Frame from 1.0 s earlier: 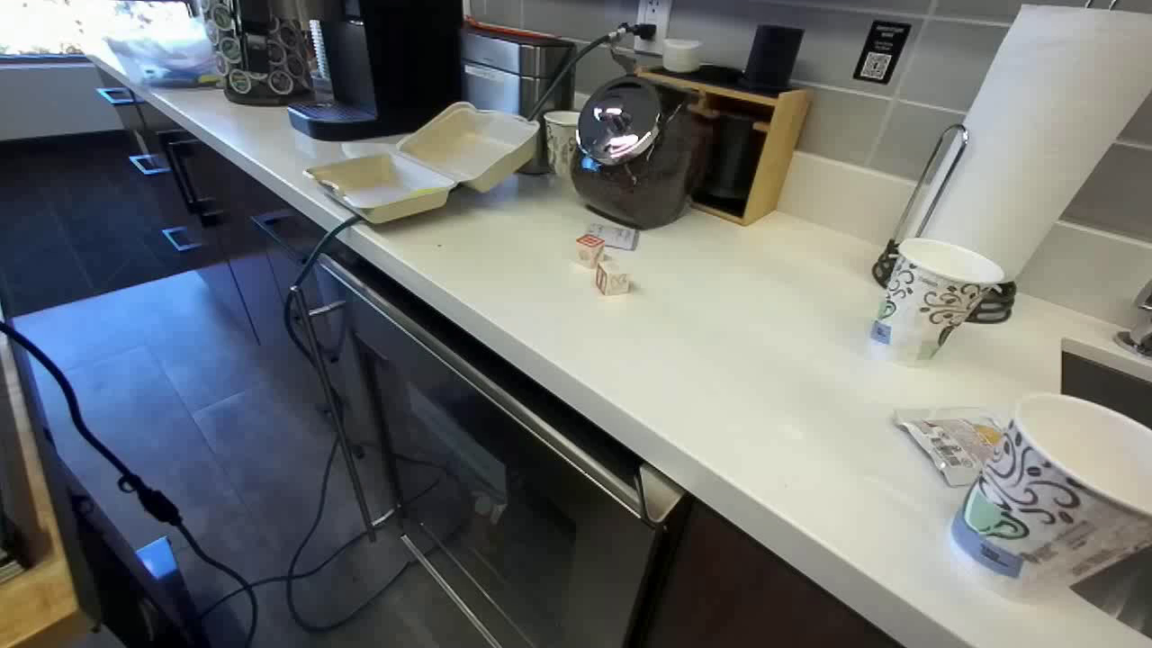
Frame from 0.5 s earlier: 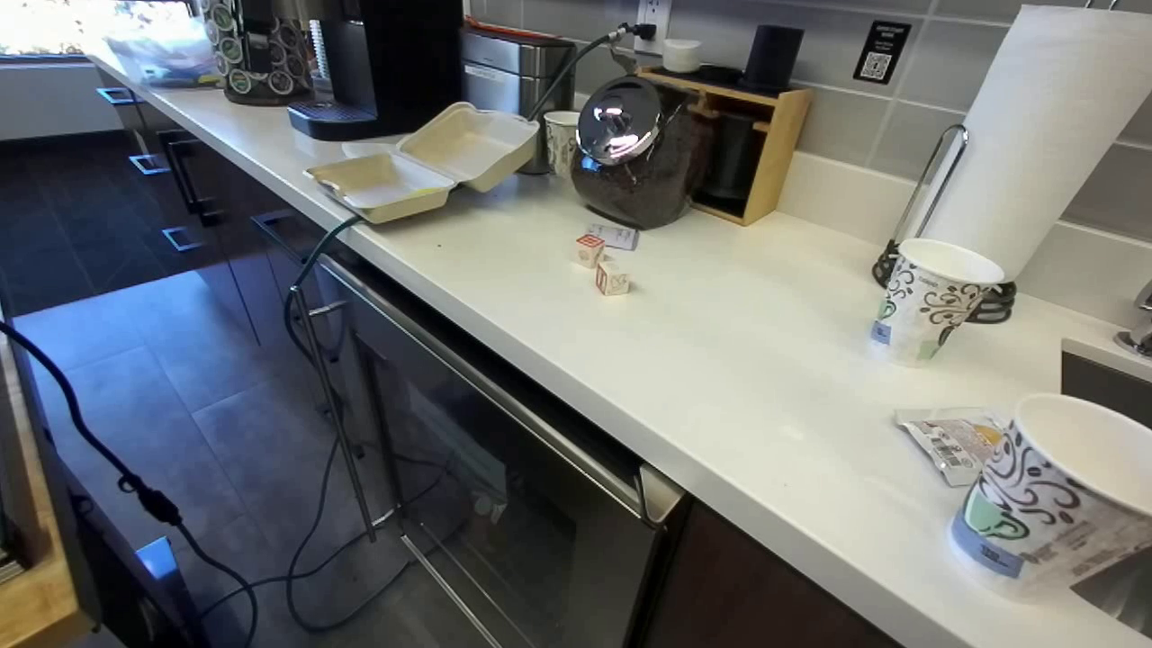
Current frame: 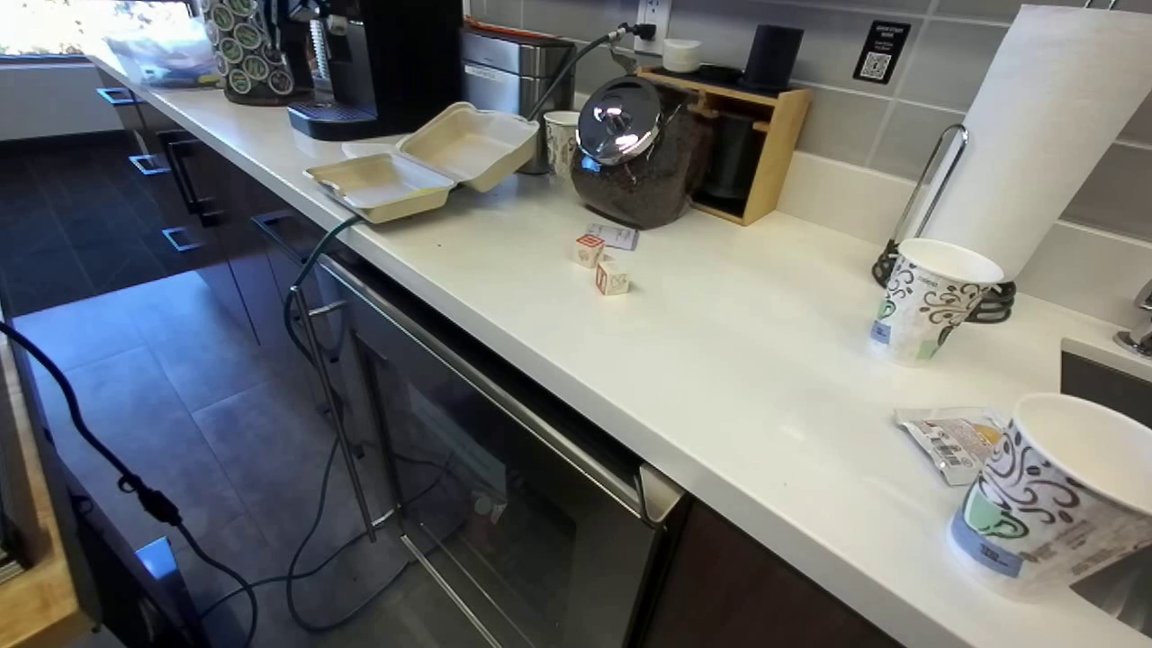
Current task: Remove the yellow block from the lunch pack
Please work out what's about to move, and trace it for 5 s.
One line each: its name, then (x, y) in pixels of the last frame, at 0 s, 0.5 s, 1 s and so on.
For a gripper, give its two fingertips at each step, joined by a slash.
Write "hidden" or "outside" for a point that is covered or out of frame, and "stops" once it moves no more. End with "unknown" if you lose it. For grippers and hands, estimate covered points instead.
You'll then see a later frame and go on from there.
gripper: (343, 62)/(308, 88) (401, 55)/(350, 83) (391, 71)/(335, 96) (389, 102)/(329, 123) (359, 133)/(286, 144) (357, 136)/(279, 145) (412, 127)/(340, 138) (434, 157)/(372, 171) (444, 182)/(402, 193) (453, 187)/(412, 197) (449, 196)/(428, 201)

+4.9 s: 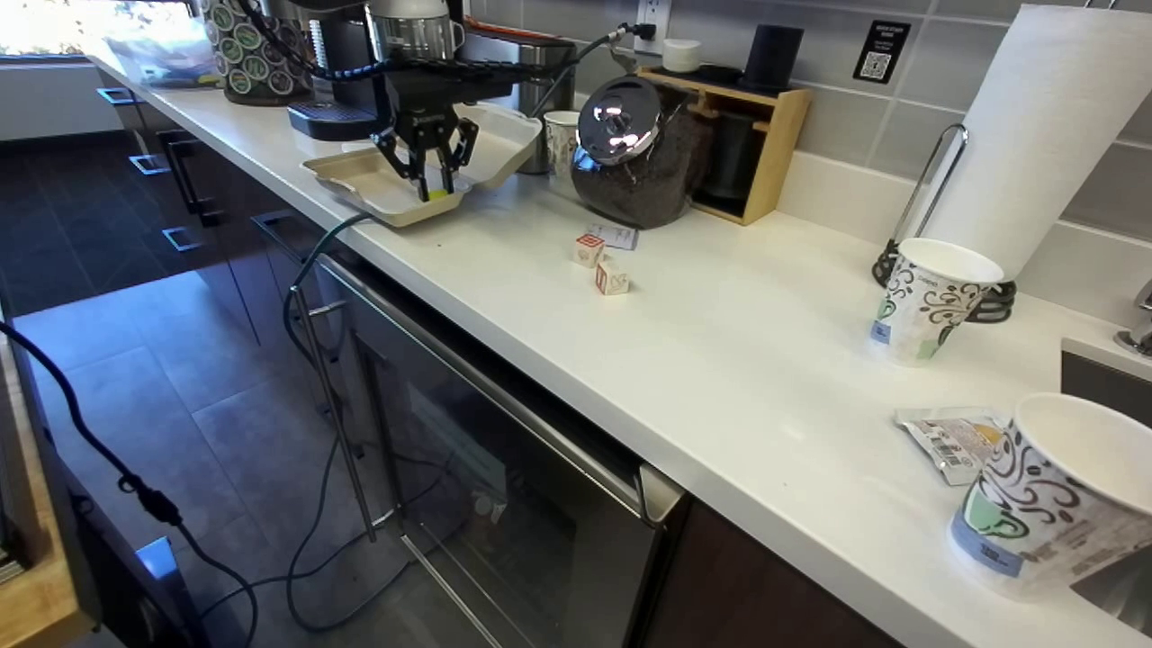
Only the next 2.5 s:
yellow block: (437, 198) (431, 169) (438, 164) (446, 160) (488, 192) (529, 242)
gripper: (448, 196)/(428, 201) (442, 170)/(422, 175) (440, 124)/(415, 129) (457, 149)/(428, 151) (504, 196)/(477, 195) (550, 248)/(526, 243)

